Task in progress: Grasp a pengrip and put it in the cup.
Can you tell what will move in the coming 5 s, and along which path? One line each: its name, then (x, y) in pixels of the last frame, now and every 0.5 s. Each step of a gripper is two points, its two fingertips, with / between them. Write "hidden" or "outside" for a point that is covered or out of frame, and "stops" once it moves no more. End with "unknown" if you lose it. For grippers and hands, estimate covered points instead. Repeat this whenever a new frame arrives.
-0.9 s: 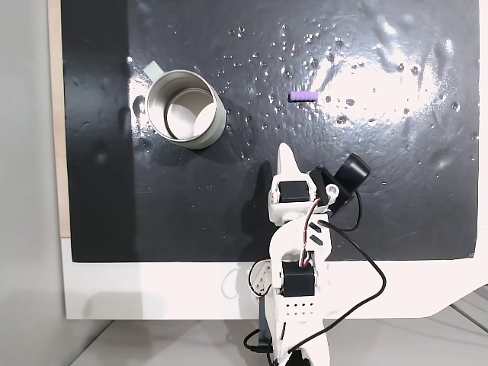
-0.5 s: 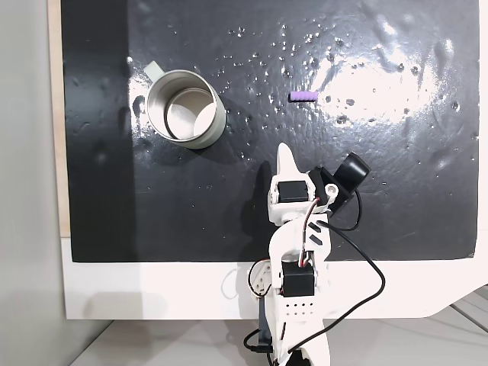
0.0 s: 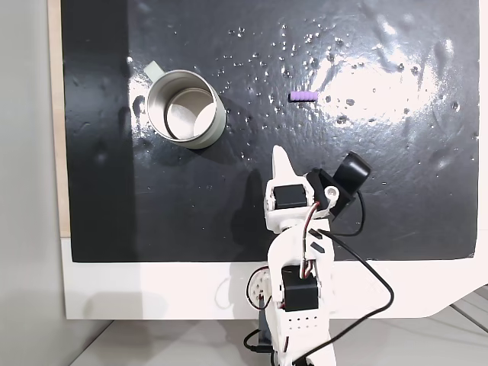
gripper: (284, 149)/(284, 149) (292, 129)/(293, 116) (300, 120)/(306, 80) (307, 116)/(314, 80) (306, 116)/(311, 84) (306, 111)/(309, 89) (308, 106)/(308, 104) (316, 99)/(316, 98) (296, 97)/(296, 96) (225, 95)/(225, 94) (179, 108)/(178, 107)

